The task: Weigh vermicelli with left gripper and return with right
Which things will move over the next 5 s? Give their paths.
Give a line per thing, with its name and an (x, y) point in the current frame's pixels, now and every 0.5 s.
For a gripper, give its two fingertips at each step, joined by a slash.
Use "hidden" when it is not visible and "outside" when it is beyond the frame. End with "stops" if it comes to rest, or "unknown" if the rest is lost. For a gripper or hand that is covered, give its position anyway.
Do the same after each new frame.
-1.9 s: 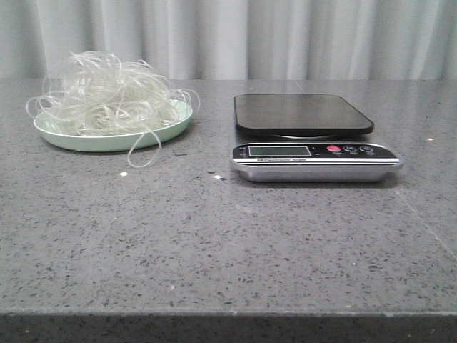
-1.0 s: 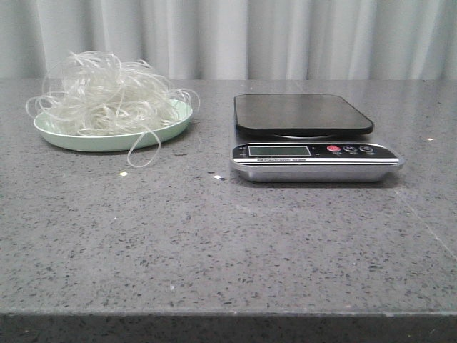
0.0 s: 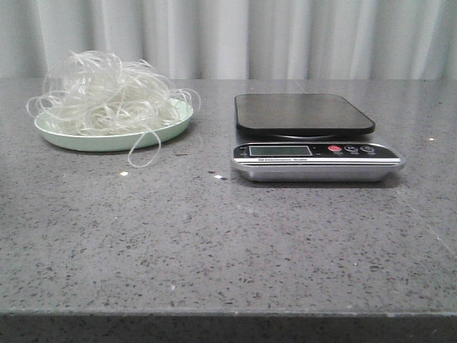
white vermicelli bundle: (111, 99) (111, 99) (111, 100) (112, 102) (123, 92) (173, 41) (253, 0) (295, 39) (296, 80) stops
left gripper: outside outside (59, 90)/(129, 93) (67, 94)/(126, 99) (77, 100)/(122, 106) outside outside outside (254, 57)/(299, 65) (244, 54)/(303, 69) outside

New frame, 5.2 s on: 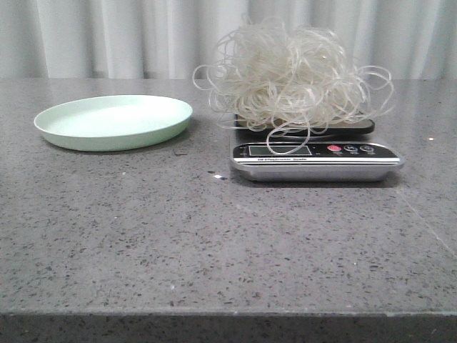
white vermicelli bundle: (292, 80) (292, 80) (292, 80) (292, 80) (292, 80) (292, 80) (292, 80) (291, 81) (289, 85) (288, 84) (271, 25)
right gripper: outside outside outside outside outside outside outside (280, 38)/(328, 43) (291, 66)/(331, 68) (298, 69)/(315, 69) outside

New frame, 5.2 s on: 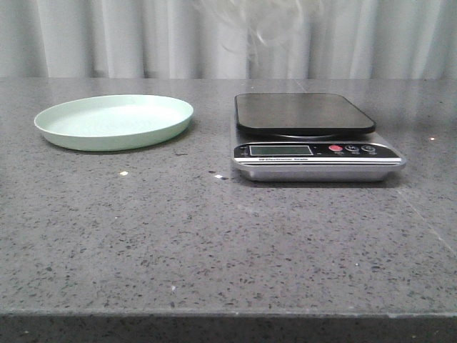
white vermicelli bundle: (263, 0) hidden (118, 95) stops
right gripper: outside outside (113, 64)/(136, 65) (110, 64)/(136, 65) (107, 41)/(147, 51) outside outside outside outside outside outside

